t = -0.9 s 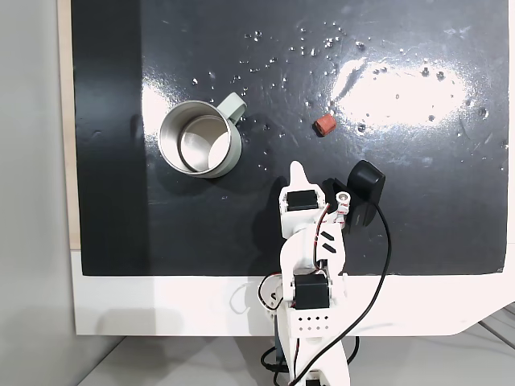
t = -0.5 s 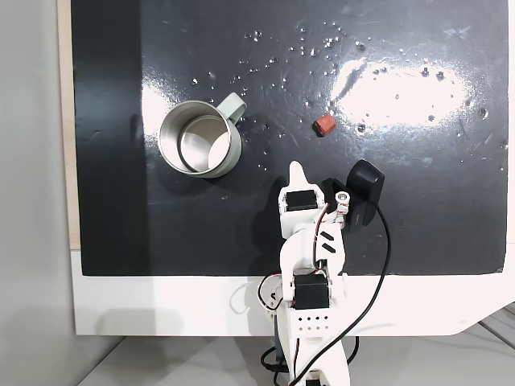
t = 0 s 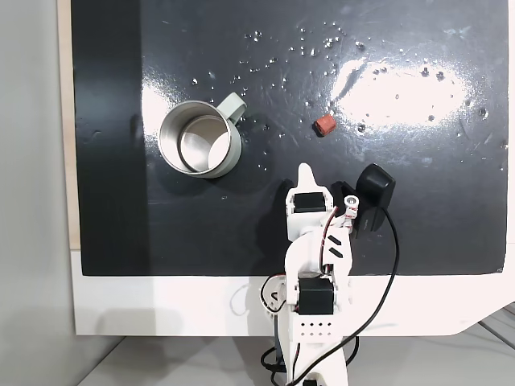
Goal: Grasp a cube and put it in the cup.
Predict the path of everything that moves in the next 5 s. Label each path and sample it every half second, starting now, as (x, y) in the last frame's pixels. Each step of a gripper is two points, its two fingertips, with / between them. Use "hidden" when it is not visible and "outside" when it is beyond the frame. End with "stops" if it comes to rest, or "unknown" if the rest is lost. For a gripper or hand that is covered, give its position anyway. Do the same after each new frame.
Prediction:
white robot gripper: (304, 165)/(304, 169) (327, 144)/(326, 149) (334, 133)/(335, 142) (328, 125)/(337, 150) (325, 122)/(335, 147) (323, 120)/(332, 140) (321, 120)/(330, 137) (320, 122)/(328, 137) (319, 123)/(326, 136) (314, 133)/(320, 146) (307, 150)/(311, 162)

